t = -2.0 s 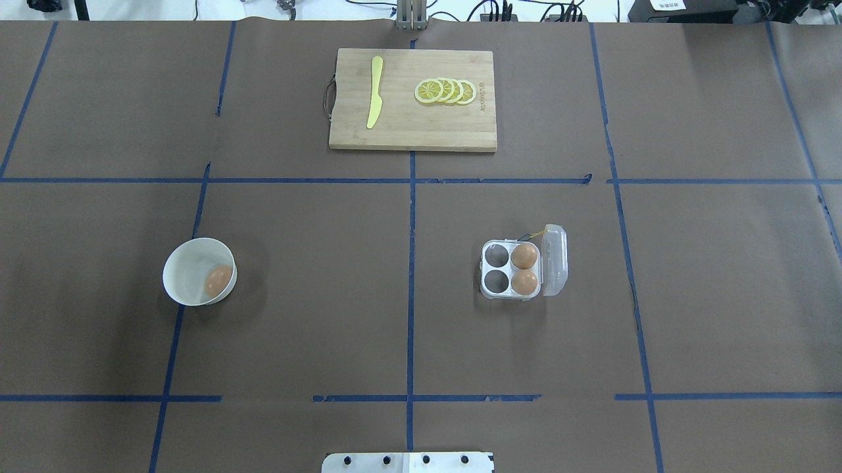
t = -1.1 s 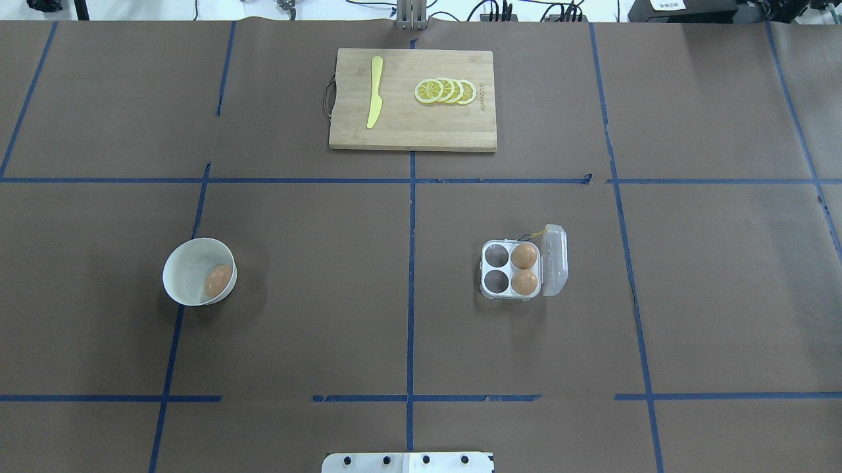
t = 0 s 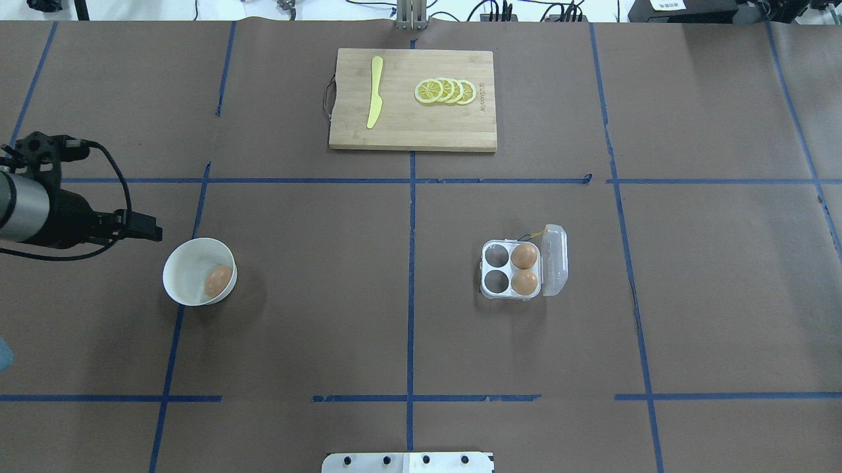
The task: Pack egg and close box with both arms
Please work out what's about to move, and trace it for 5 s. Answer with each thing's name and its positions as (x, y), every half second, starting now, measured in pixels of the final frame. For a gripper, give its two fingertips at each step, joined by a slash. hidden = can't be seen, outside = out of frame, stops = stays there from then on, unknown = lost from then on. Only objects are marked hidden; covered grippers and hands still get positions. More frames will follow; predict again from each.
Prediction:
brown egg: (218, 279) (218, 279) (218, 279) (218, 279) (218, 283) (215, 287) (213, 289) (209, 289) (222, 267) (244, 232) (375, 234)
robot's left gripper: (109, 236)/(158, 233) (153, 257)/(197, 255) (175, 263)/(215, 263) (183, 273)/(222, 274) (192, 276)/(231, 277) (193, 277)/(230, 278) (194, 278)/(227, 278) (199, 278)/(223, 278) (195, 265)/(219, 265) (214, 221)/(239, 220) (360, 216)/(383, 214)

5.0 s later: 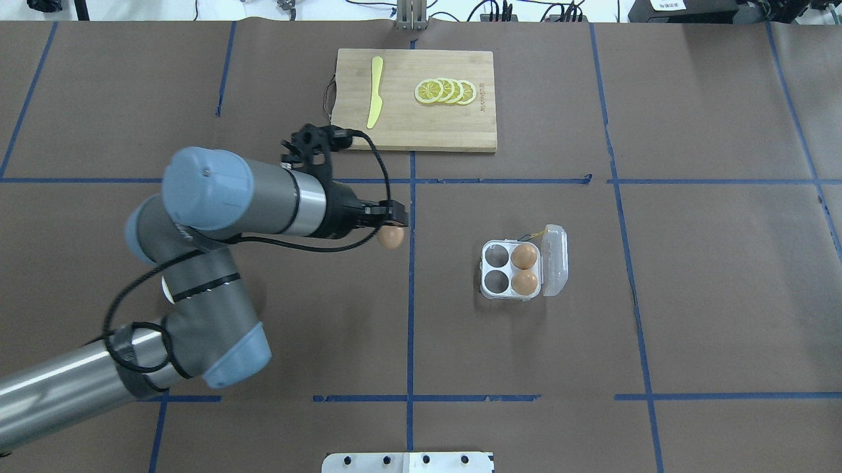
brown egg: (391, 235) (488, 263) (499, 268) (500, 271) (497, 281) stops
robot's left gripper: (374, 219)/(397, 218) (481, 247)/(505, 248) (491, 248)/(514, 250) (493, 248)/(521, 249) (471, 232)/(518, 230) (407, 209)/(458, 210) (306, 159)/(363, 162) (204, 96)/(265, 101) (172, 95)/(231, 106) (144, 102)/(202, 116) (51, 79)/(110, 99)
robot's right gripper: outside outside outside outside outside (818, 173)/outside (692, 212)/(724, 221) (603, 260)/(603, 260) (524, 276)/(524, 276) (433, 265)/(435, 265) (451, 226)/(483, 231)

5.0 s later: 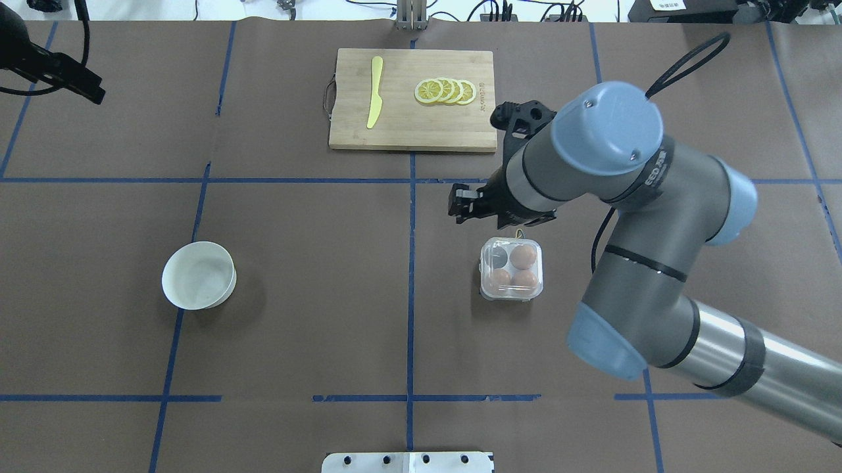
robot's left gripper: (40, 76)/(99, 97) outside outside outside outside outside outside outside outside stops
robot's right gripper: (461, 221)/(496, 225) (607, 177)/(665, 171) (815, 153)/outside outside outside outside outside outside outside outside outside

